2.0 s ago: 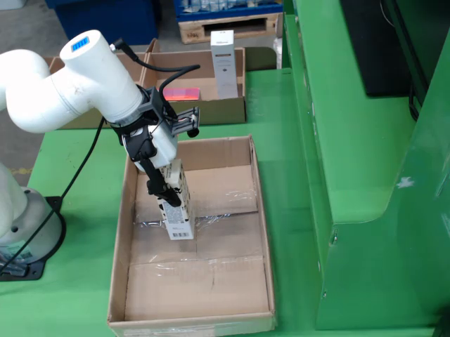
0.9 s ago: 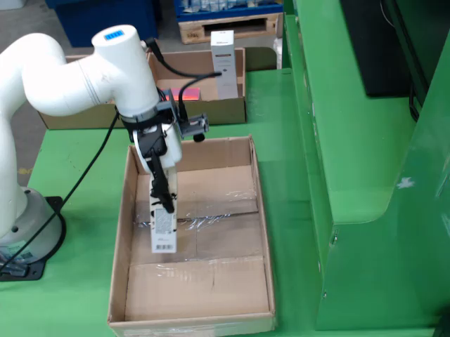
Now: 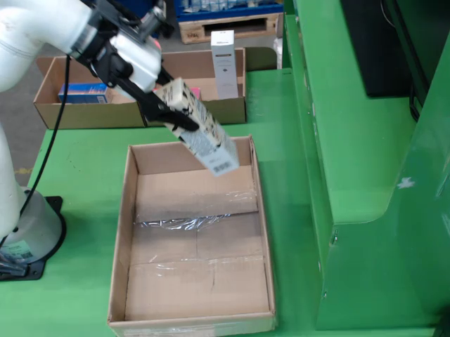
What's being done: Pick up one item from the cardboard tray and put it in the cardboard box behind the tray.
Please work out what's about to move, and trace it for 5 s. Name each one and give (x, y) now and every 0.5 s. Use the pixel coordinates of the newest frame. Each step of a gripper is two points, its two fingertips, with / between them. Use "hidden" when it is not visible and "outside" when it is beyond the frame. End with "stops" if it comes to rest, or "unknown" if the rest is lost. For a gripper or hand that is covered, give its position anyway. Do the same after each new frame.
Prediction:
cow-print carton: (197, 126) (194, 96) (194, 96) (192, 94) (182, 81) (172, 69) (154, 58) (144, 35) (138, 22) hidden hidden
robot's right gripper: (190, 101)/(193, 122) (184, 71)/(187, 94) (183, 71)/(187, 93) (183, 71)/(187, 93) (178, 66)/(183, 88) (160, 49)/(169, 69) (140, 39)/(151, 56) (126, 25)/(138, 41) (108, 1)/(124, 13) outside outside

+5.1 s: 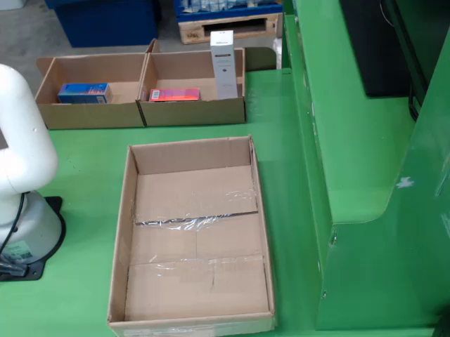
cow-print carton: hidden hidden hidden hidden hidden hidden hidden hidden (40, 4) (58, 13) (75, 27)
robot's right gripper: outside outside outside outside outside outside outside outside outside outside/(68, 2) (64, 15)/(86, 22)

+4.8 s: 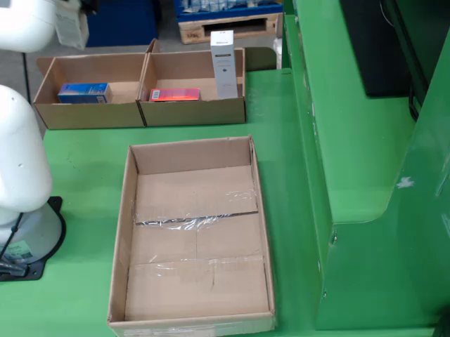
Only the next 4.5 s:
cow-print carton: (70, 21) (82, 35) (86, 60) (86, 60) (86, 60) (86, 60) (89, 69) (120, 74) stops
robot's right gripper: (58, 8)/(80, 15) (68, 21)/(90, 28) (73, 45)/(94, 52) (73, 45)/(94, 52) (73, 45)/(94, 52) (69, 43)/(98, 53) (60, 38)/(105, 55) (56, 36)/(109, 55) stops

